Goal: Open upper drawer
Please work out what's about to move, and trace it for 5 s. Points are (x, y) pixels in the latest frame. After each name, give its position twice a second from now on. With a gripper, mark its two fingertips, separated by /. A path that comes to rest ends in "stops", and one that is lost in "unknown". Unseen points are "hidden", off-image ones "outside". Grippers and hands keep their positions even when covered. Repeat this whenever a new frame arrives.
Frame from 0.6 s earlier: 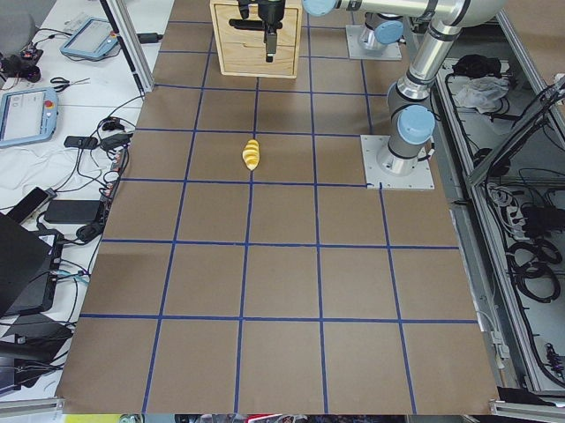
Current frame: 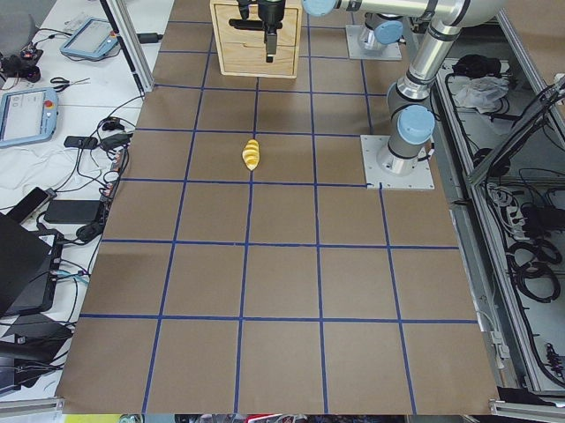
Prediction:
wooden drawer with black handle: (255, 26) (255, 26) (255, 26) (255, 26) (255, 26) (255, 26) (255, 26) (255, 31) (254, 39) (253, 48) (252, 50)
black robot gripper: (269, 62)/(270, 56) (269, 62)/(269, 57) (268, 63)/(269, 58) (265, 60)/(265, 55) (260, 53)/(259, 49) (255, 46)/(252, 42) (254, 48)/(251, 45) (251, 58)/(248, 55) (248, 71)/(244, 68) (245, 85)/(241, 81) (254, 77)/(252, 73)

